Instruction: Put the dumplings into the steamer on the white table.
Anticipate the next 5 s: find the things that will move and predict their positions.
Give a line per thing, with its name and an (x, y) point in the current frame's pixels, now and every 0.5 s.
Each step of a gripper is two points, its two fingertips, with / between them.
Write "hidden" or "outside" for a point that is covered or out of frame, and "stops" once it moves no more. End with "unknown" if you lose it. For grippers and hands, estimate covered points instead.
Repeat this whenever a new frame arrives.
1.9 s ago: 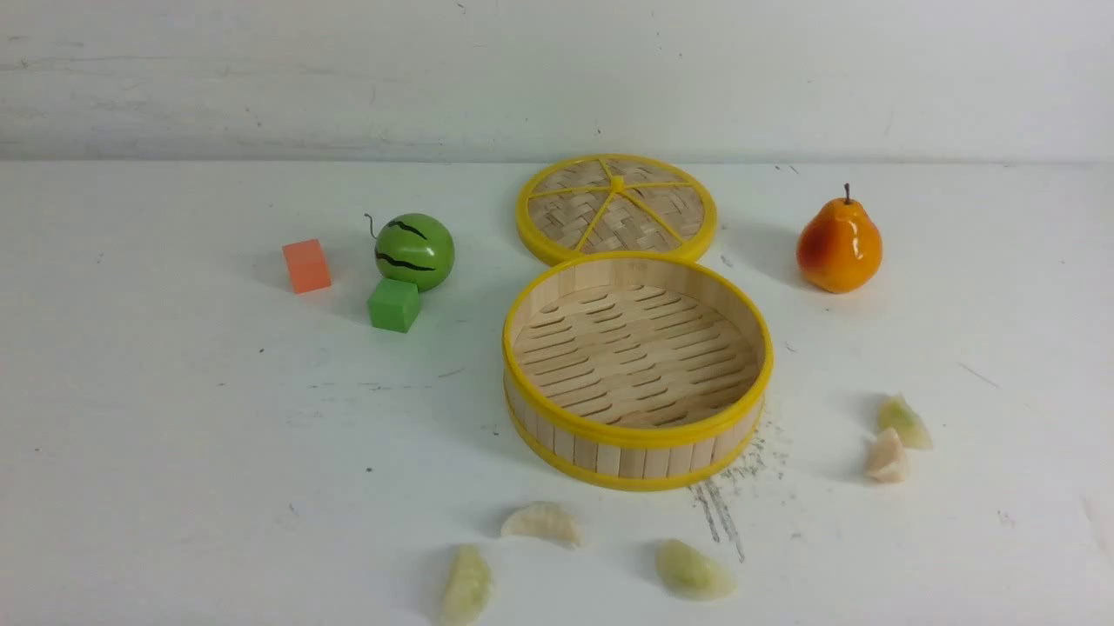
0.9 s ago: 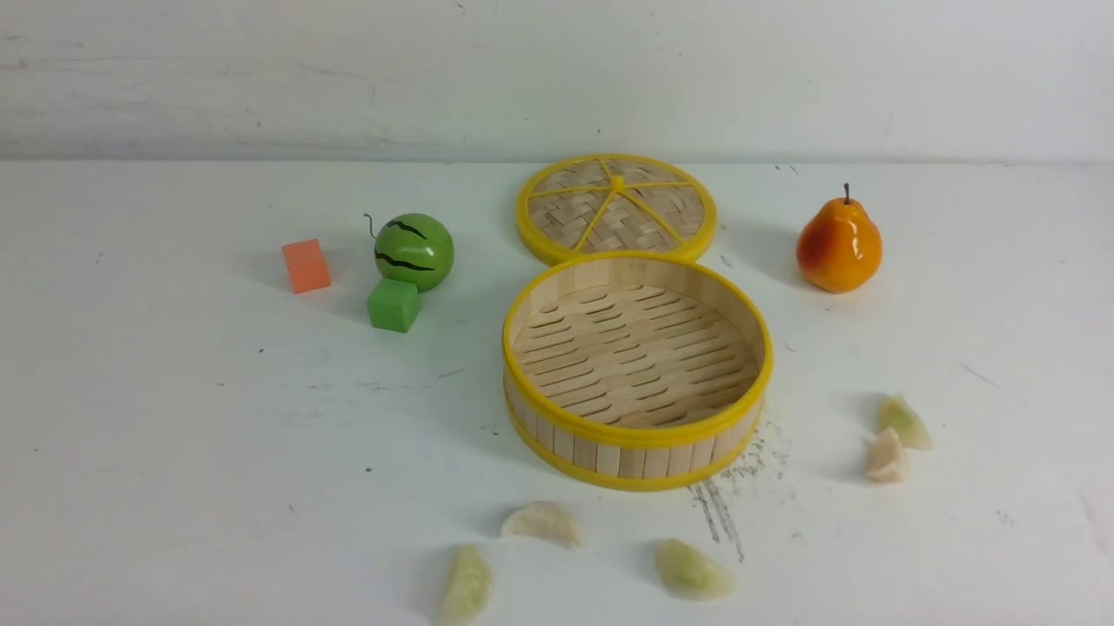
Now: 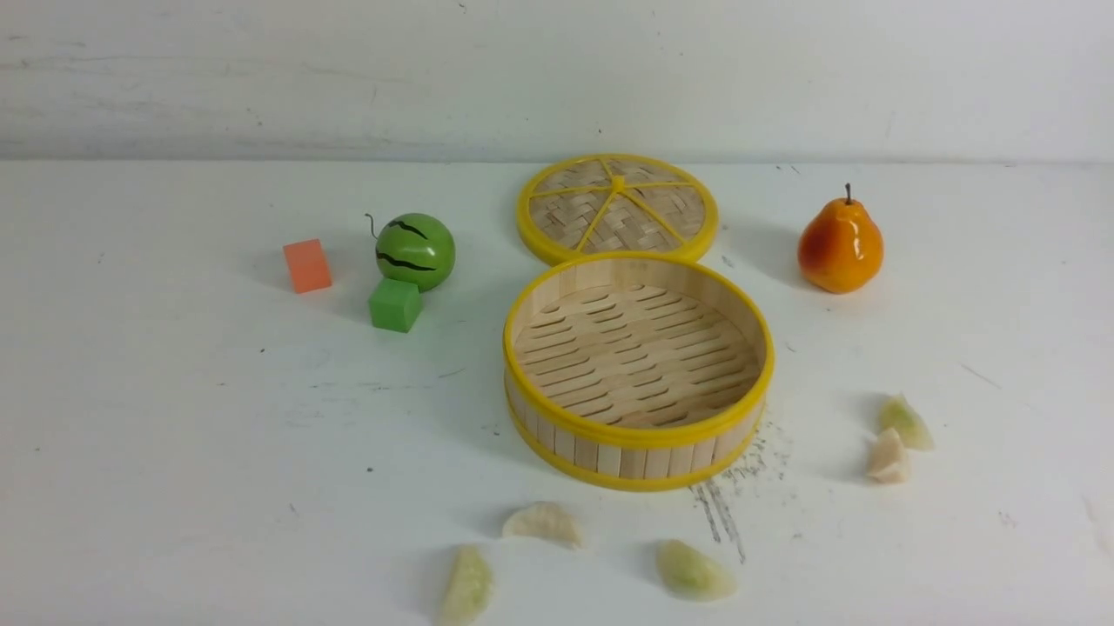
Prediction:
green dumpling: (467, 584) (467, 584) (467, 584) (467, 584) (467, 584) (467, 584) (453, 590) (628, 283) (648, 326) (656, 343) (656, 343)
robot's left gripper: outside outside outside/(81, 602) (75, 503)/(87, 499) (251, 592)/(269, 596) (436, 549)/(524, 574) (446, 568)/(484, 580) (622, 267)/(660, 272) (655, 320)/(692, 323) (616, 146)/(701, 157) (449, 342)/(542, 363)
robot's right gripper: outside outside outside outside (948, 502)/(948, 502) (982, 512)/(984, 510) (977, 499)/(980, 497) (968, 487)/(973, 482) (970, 497)/(978, 491) (967, 493)/(976, 485) (959, 483)/(970, 475)

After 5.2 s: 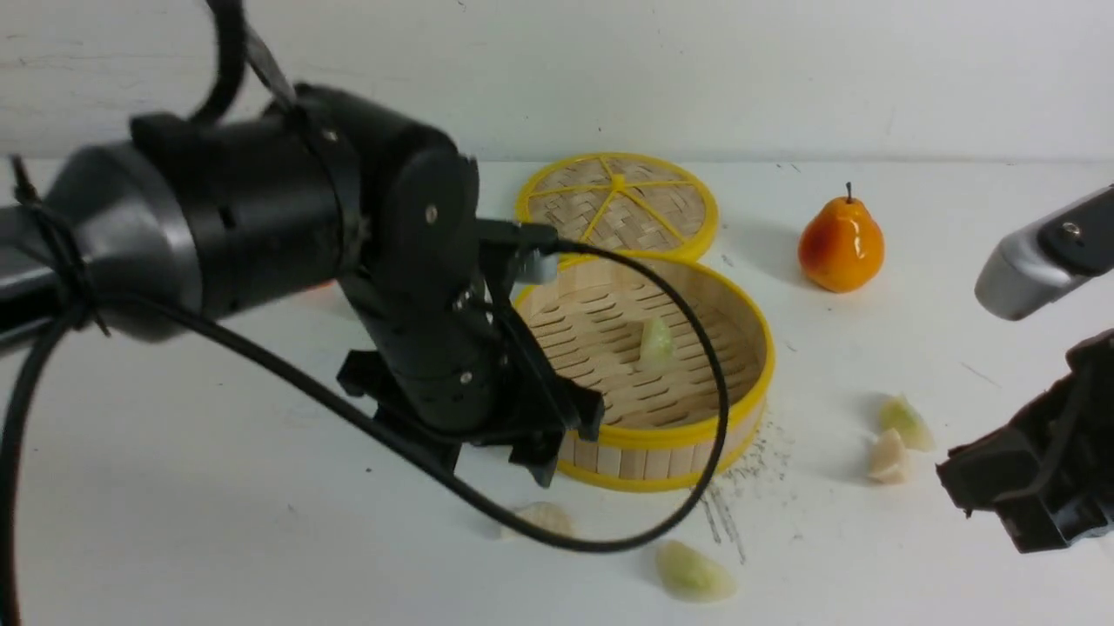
white dumpling: (543, 523) (544, 526) (544, 538) (581, 416) (623, 320) (623, 336) stops
green dumpling: (693, 570) (693, 570) (693, 570) (693, 570) (693, 570) (693, 570) hidden hidden hidden (590, 333) (590, 340)
robot's left gripper: (460, 449)/(545, 468) (515, 491)/(542, 543) (538, 521)/(553, 558) (574, 391)/(595, 403) (620, 321)/(641, 321) (583, 317)/(641, 321) (528, 39)/(533, 40) (220, 397)/(220, 397) outside outside outside
robot's right gripper: (949, 481)/(961, 473) (940, 496)/(953, 487) (933, 510)/(947, 500) (938, 501)/(952, 491) (938, 500)/(952, 490) (938, 504)/(954, 493) (782, 566)/(783, 566) (676, 598)/(716, 545) (669, 563)/(689, 534) (537, 310)/(568, 297) (569, 340)/(613, 331)

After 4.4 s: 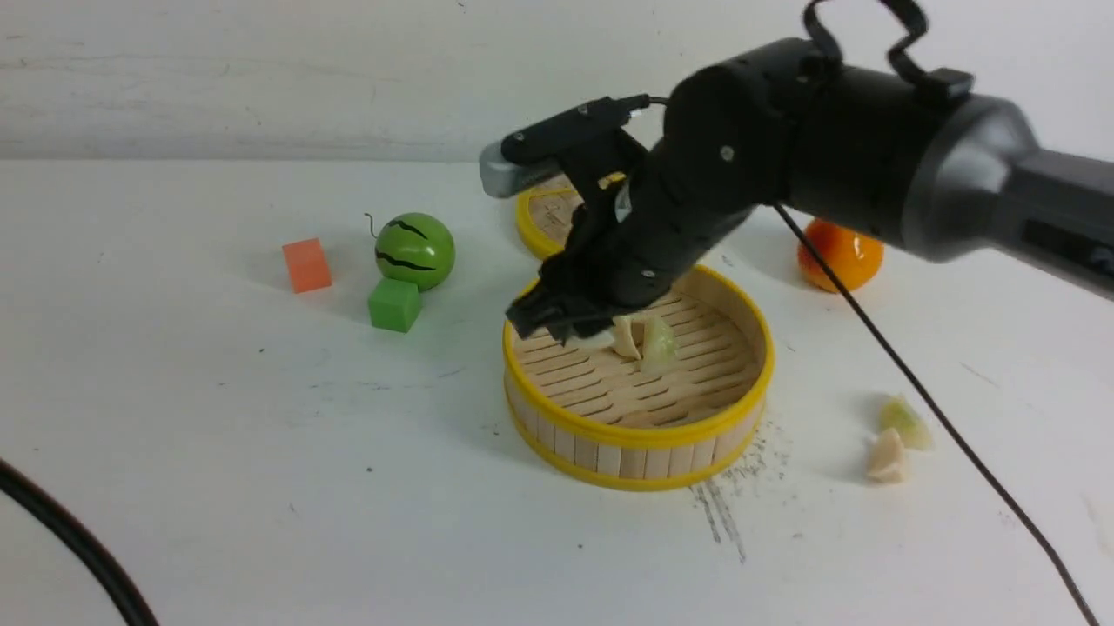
green dumpling: (903, 421) (903, 421) (903, 421) (903, 417) (901, 401) (898, 384) (633, 337) (602, 405) stops
pinkish white dumpling: (886, 457) (886, 457) (886, 457) (886, 458) (888, 463) (889, 468) (889, 468) (889, 468) (889, 468) (889, 468) (819, 436)
robot's left gripper: outside outside (118, 583)/(118, 584) (137, 536)/(139, 537) (131, 556)/(134, 557) (125, 551)/(131, 554) (94, 609)/(102, 613) outside (75, 610)/(86, 615) (83, 594)/(94, 600) (75, 607)/(88, 614)
robot's right gripper: (556, 323)/(586, 306) (566, 338)/(599, 330) (662, 287)/(725, 254) (915, 395)/(985, 386) (873, 417)/(932, 417) (858, 374)/(885, 371) (585, 343)/(609, 334) (591, 372)/(649, 346) (872, 456)/(939, 452) (867, 432)/(928, 460) (849, 473)/(885, 485)

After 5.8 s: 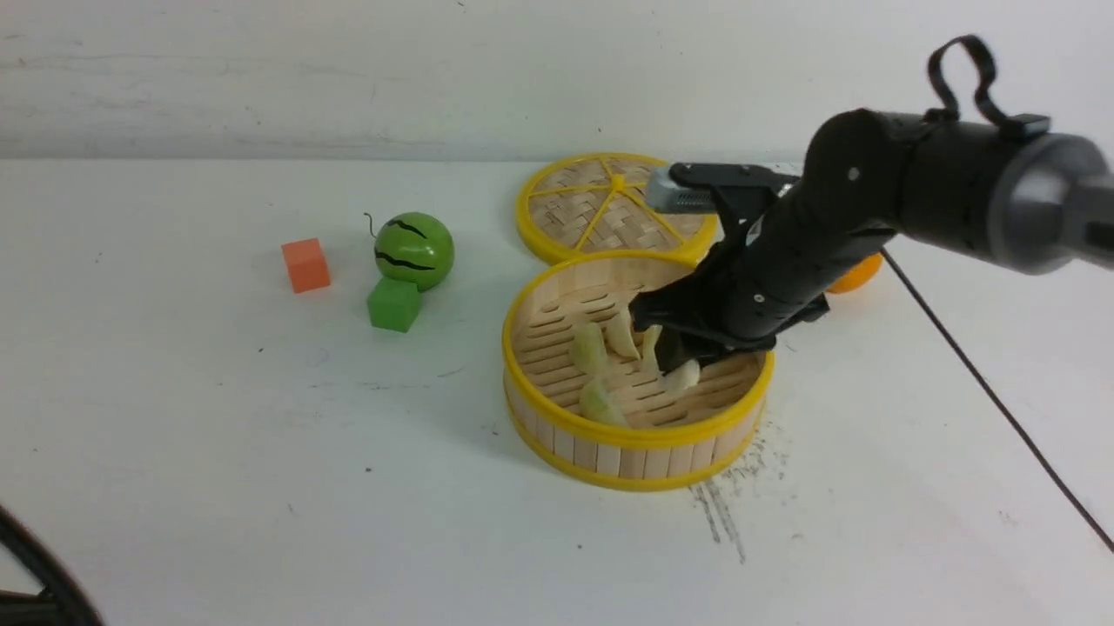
pinkish white dumpling: (679, 374) (672, 385) (667, 393) stops
robot's left gripper: (54, 624)/outside outside outside outside outside outside outside outside outside outside outside
robot's right gripper: (665, 355)/(694, 353) (648, 362)/(708, 359) (858, 174)/(868, 172) outside outside outside outside outside stops

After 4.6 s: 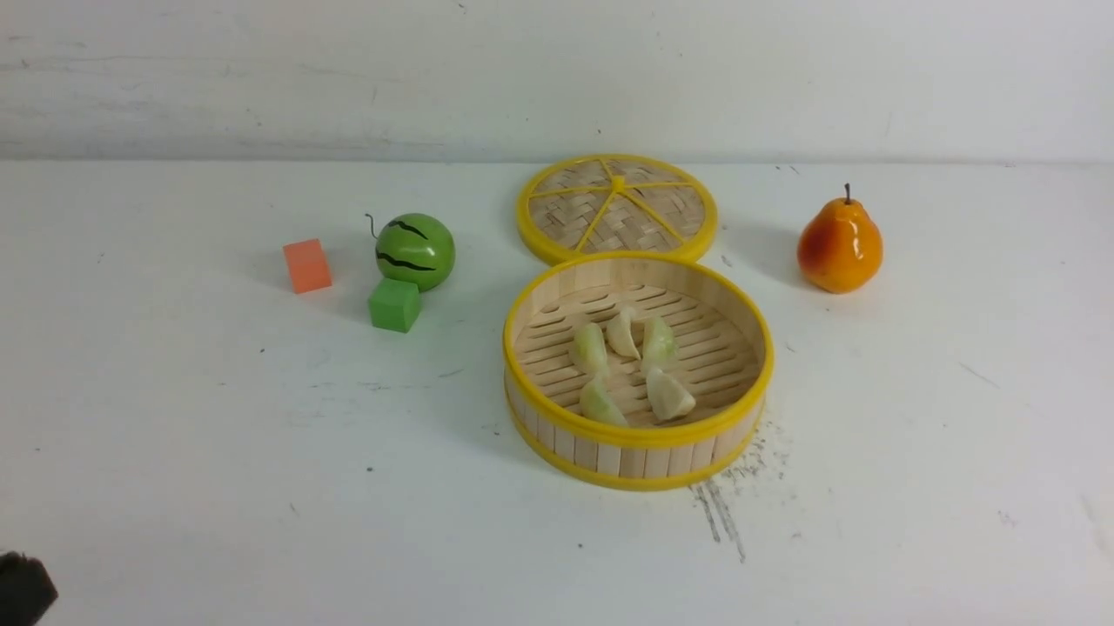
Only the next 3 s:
robot's left gripper: (26, 582)/(40, 588) outside outside stops

